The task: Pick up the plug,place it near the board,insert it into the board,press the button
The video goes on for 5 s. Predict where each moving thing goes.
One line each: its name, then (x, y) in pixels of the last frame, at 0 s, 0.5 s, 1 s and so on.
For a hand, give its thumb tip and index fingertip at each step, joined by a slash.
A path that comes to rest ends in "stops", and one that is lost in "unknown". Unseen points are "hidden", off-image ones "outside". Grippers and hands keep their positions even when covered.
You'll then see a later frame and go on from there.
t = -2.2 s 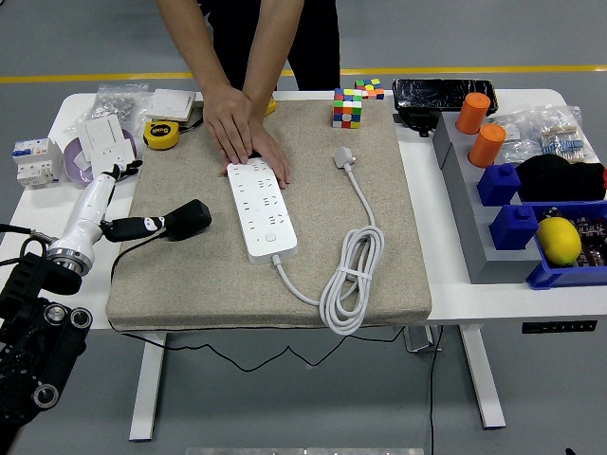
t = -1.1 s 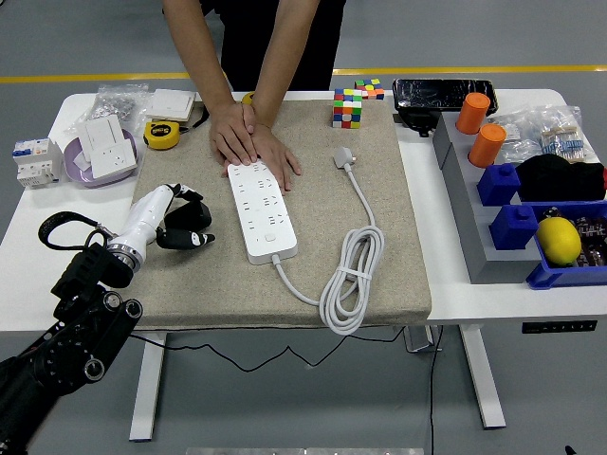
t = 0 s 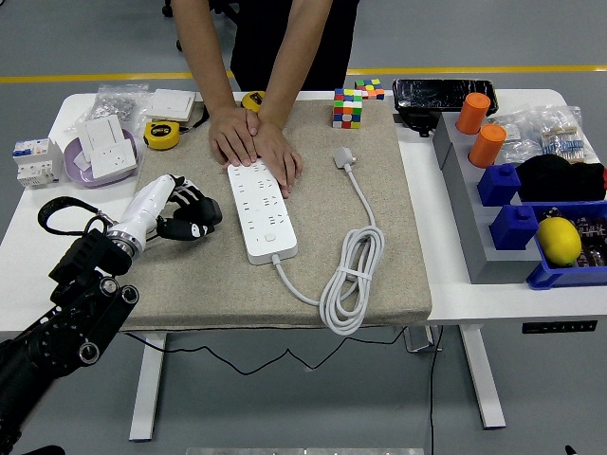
black power adapter plug: (199, 216) (215, 205) (226, 202) (226, 205) (226, 208) stops
left robot hand: (211, 229)/(206, 205) (226, 219)/(221, 193) (237, 215)/(232, 191) (236, 219)/(233, 193) (235, 222)/(233, 195) (236, 224)/(233, 195) (237, 224)/(234, 188) (249, 217)/(240, 178) (186, 139)/(177, 124) (146, 136)/(137, 131) (183, 181)/(173, 172)

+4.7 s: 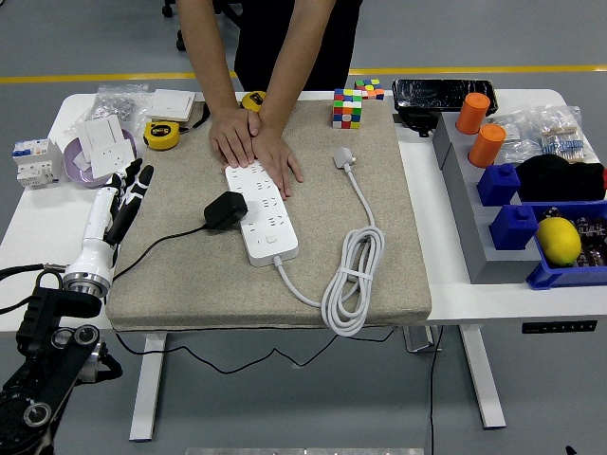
left robot hand: (151, 167)/(140, 159) (204, 191)/(194, 181) (233, 202)/(223, 191) (246, 201)/(236, 190) (258, 199)/(247, 187) (272, 201)/(258, 184) (286, 203)/(272, 185) (283, 196)/(264, 170) (272, 210)/(247, 178) (273, 223)/(247, 191) (279, 222)/(254, 193)

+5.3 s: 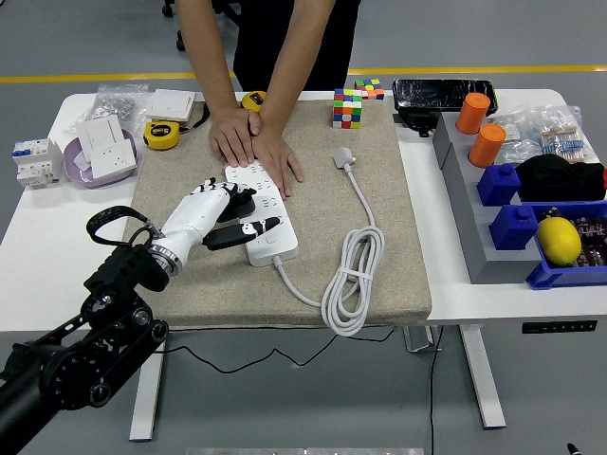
left robot hand: (281, 220)/(256, 191) (284, 221)/(260, 183) (270, 237)/(262, 200) (253, 256)/(265, 224) (258, 264)/(274, 234) (260, 266)/(275, 238) (255, 268)/(273, 239) (244, 221)/(257, 196) (230, 209)/(208, 164) (251, 235)/(235, 189) (254, 254)/(265, 222)

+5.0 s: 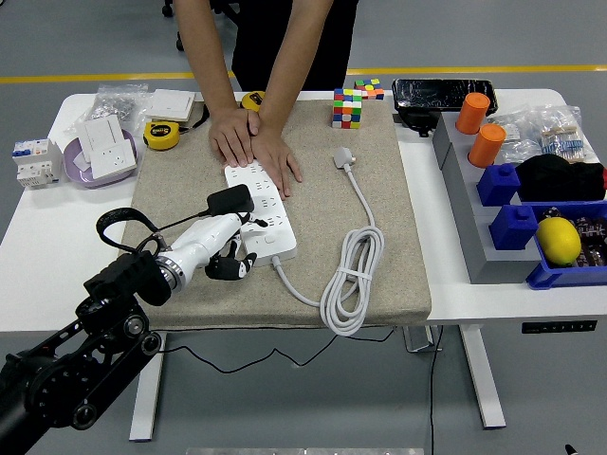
left robot hand: (254, 255)/(267, 225) (258, 268)/(271, 235) (263, 269)/(276, 238) (260, 269)/(273, 238) (257, 271)/(272, 239) (259, 261)/(274, 229) (277, 203)/(282, 168) (267, 144)/(248, 106) (251, 184)/(234, 153) (250, 220)/(237, 186) (246, 217)/(233, 187)

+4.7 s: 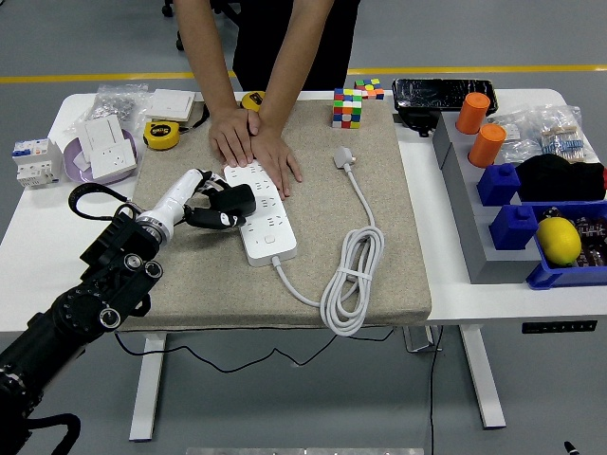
black power adapter plug: (232, 202) (236, 200) (234, 189) (206, 201) (197, 200) (187, 209) stops
left robot hand: (245, 221)/(232, 189) (248, 214)/(233, 187) (245, 195)/(224, 180) (216, 208)/(196, 191) (209, 207)/(188, 188) (206, 197)/(186, 176) (189, 159)/(156, 135) (59, 112)/(49, 97) outside outside (28, 145)/(3, 136)
human hand on the left: (254, 135)/(251, 162) (255, 135)/(252, 162) (255, 135)/(251, 162) (253, 135)/(249, 163) (255, 135)/(251, 162) (255, 135)/(251, 162) (255, 135)/(251, 162) (257, 132)/(252, 159) (222, 13)/(227, 20) outside outside
human hand on the right: (225, 172)/(270, 193) (225, 172)/(271, 193) (225, 172)/(271, 193) (223, 172)/(269, 193) (224, 172)/(271, 193) (224, 172)/(271, 193) (224, 172)/(271, 193) (226, 166)/(272, 190) (263, 44)/(269, 66) outside outside

